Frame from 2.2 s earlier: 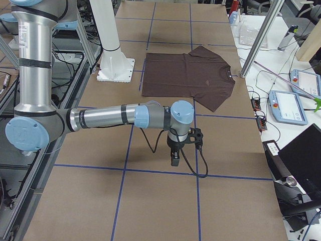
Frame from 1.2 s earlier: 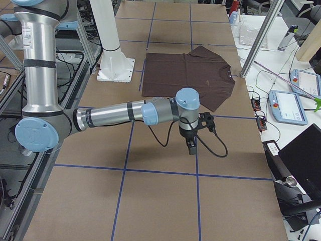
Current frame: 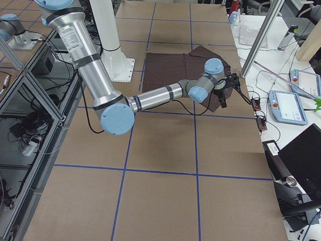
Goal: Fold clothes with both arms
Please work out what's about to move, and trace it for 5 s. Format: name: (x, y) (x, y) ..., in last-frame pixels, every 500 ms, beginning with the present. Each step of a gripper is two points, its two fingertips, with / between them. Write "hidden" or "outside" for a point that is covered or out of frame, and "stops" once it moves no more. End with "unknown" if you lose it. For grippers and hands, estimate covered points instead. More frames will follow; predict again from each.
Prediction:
robot's right gripper: (220, 95)/(224, 107) (218, 96)/(220, 105) (214, 101)/(215, 108) (213, 103)/(214, 110) (213, 105)/(214, 112) (213, 106)/(214, 113) (214, 108)/(214, 111) (215, 105)/(215, 105) (214, 89)/(214, 89) (210, 84)/(210, 84) (210, 84)/(210, 84)

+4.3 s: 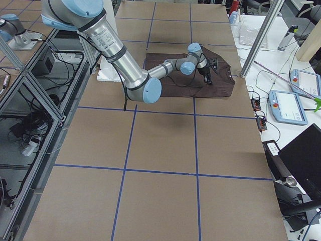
robot's left gripper: outside outside outside outside outside/(197, 3) (200, 19)/(200, 22) (201, 39)/(202, 41) (202, 44)/(203, 46) (201, 45)/(202, 47) stops
robot's right gripper: (211, 84)/(211, 84) (210, 84)/(210, 84) (211, 84)/(211, 84) (215, 76)/(215, 82) (220, 73)/(223, 82) (221, 90)/(227, 102) (222, 96)/(227, 108) (221, 97)/(227, 109) (221, 98)/(226, 110) stops

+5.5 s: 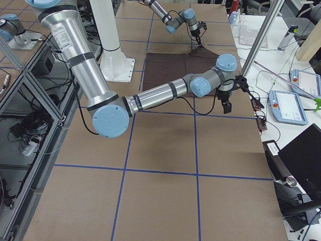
robot's left gripper: (200, 47)/(200, 49) (201, 48)/(201, 48) (205, 51)/(205, 51) (203, 55)/(203, 55) (203, 55)/(203, 56) (202, 54)/(203, 56) (197, 46)/(197, 51) (179, 44)/(178, 48) (157, 48)/(157, 52) (149, 52)/(149, 55) (149, 53)/(149, 56)
robot's right gripper: (220, 100)/(225, 113) (220, 100)/(225, 113) (220, 100)/(225, 113) (220, 100)/(225, 113) (220, 100)/(225, 113) (219, 98)/(224, 111) (206, 84)/(208, 96) (176, 77)/(174, 87) (154, 76)/(151, 86) (150, 76)/(147, 86) (150, 76)/(147, 86)

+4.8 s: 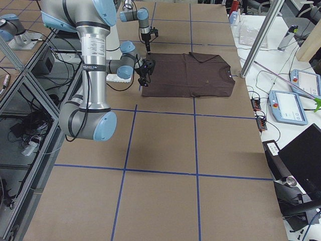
robot's right gripper: (150, 76)/(147, 86) (150, 76)/(147, 86) (151, 76)/(147, 86) (151, 76)/(147, 86) (151, 76)/(147, 86) (151, 76)/(147, 86) (151, 76)/(147, 86) (151, 76)/(147, 86) (151, 77)/(148, 87) (151, 84)/(148, 93) (149, 87)/(146, 95)

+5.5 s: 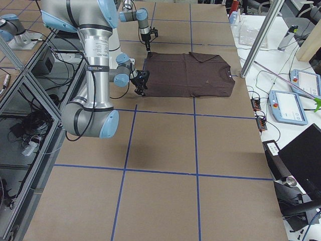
dark brown T-shirt: (188, 75) (188, 75) (188, 75) (183, 74) (174, 70) (173, 70) (179, 72) (186, 73) (188, 74) stops
robot's left gripper: (149, 55)/(149, 55) (150, 55)/(150, 55) (150, 55)/(150, 55) (150, 54)/(150, 54) (141, 36)/(141, 36) (146, 32)/(146, 32) (172, 33)/(172, 34) (189, 42)/(189, 42) (196, 50)/(196, 50) (198, 52)/(198, 53) (198, 51)/(198, 52)
robot's right gripper: (147, 90)/(145, 96) (145, 91)/(143, 97) (145, 93)/(144, 95) (145, 90)/(145, 90) (137, 74)/(137, 74) (140, 69)/(140, 69) (168, 71)/(168, 71) (190, 79)/(190, 80) (202, 86)/(202, 86) (204, 90)/(204, 90) (204, 90)/(204, 92)

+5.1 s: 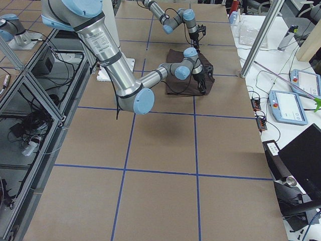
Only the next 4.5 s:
dark brown T-shirt: (189, 73) (189, 73) (189, 73) (189, 73) (189, 73) (189, 73) (192, 70) (197, 63) (201, 58) (202, 59)
robot's left gripper: (198, 50)/(197, 52) (186, 41)/(184, 47) (173, 46)/(173, 50) (171, 50)/(171, 53) (170, 52)/(170, 54) (169, 53)/(169, 53) (177, 48)/(177, 48) (205, 41)/(205, 41) (217, 40)/(217, 41) (216, 34)/(215, 40)
robot's right gripper: (205, 89)/(204, 93) (205, 85)/(205, 94) (205, 85)/(205, 94) (205, 85)/(205, 94) (205, 85)/(205, 94) (205, 85)/(205, 94) (205, 86)/(205, 95) (205, 85)/(205, 94) (204, 81)/(203, 90) (203, 69)/(201, 77)

